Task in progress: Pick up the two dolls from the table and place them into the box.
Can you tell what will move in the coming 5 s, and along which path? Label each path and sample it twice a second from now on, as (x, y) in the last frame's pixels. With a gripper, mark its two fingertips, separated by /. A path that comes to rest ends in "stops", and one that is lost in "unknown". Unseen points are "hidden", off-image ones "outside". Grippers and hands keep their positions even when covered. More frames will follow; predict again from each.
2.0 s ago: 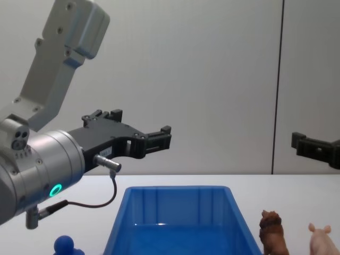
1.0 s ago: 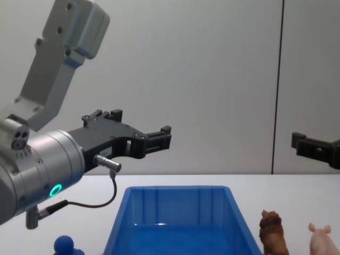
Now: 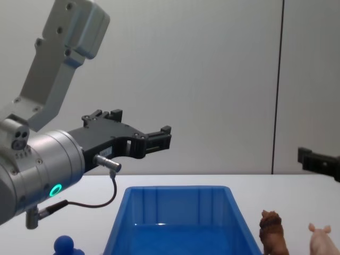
pink toy pig: (324, 245) (324, 245) (324, 245) (324, 245) (324, 245) (325, 244) (326, 243) (325, 229) (306, 175) (254, 143) (180, 236)
robot's right gripper: (300, 158)/outside (311, 196)/outside (307, 225)/outside (308, 244)/outside outside outside outside (324, 247)/outside (305, 182)/(323, 179) (253, 149)/(270, 146) (198, 166)/(224, 161)

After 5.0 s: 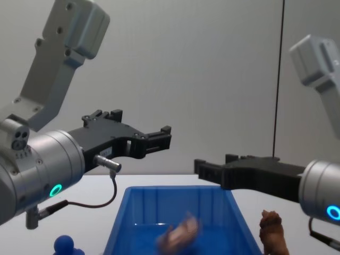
pink toy pig: (180, 236) (173, 249) (173, 249) (173, 249) (173, 249) (173, 249) (173, 249) (173, 249) (173, 249) (168, 249) (163, 249)
brown toy lion: (273, 236) (273, 236) (273, 236) (273, 236) (274, 236) (276, 236) (278, 236) (283, 229) (274, 191) (247, 197) (216, 216)
robot's right gripper: (198, 166)/(224, 161) (194, 167)/(235, 160) (221, 159)/(264, 152) (250, 182)/(296, 174) (264, 221)/(311, 210) (265, 254)/(313, 242) outside/(300, 251) (280, 247)/(295, 244) (275, 207)/(289, 204) (232, 169)/(246, 166) (201, 168)/(230, 164)

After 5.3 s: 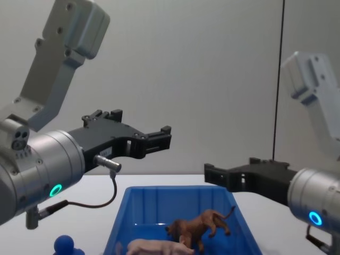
blue toy figure: (67, 250) (67, 250) (67, 250) (67, 250) (67, 250) (67, 250) (62, 250) (58, 244) (71, 224) (108, 187) (150, 177)
robot's left gripper: (119, 116)/(164, 133) (119, 116)/(164, 133) (109, 125)/(155, 141) (69, 156)/(116, 171) (37, 193)/(84, 207) (39, 219)/(84, 231) (43, 239)/(72, 246) (47, 243)/(60, 247) (58, 210)/(68, 213) (92, 167)/(98, 169) (142, 144)/(153, 148)
robot's right gripper: (206, 170)/(247, 165) (240, 172)/(286, 167) (254, 172)/(301, 167) (258, 172)/(306, 167) stops

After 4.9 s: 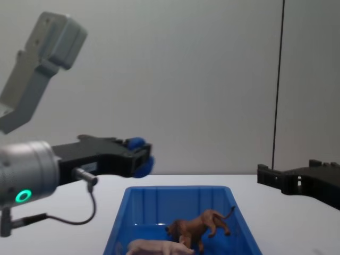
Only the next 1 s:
blue toy figure: (138, 158) (190, 238) (218, 251)
robot's left gripper: (134, 147)/(142, 150) (155, 136)/(183, 148) (157, 132)/(198, 149)

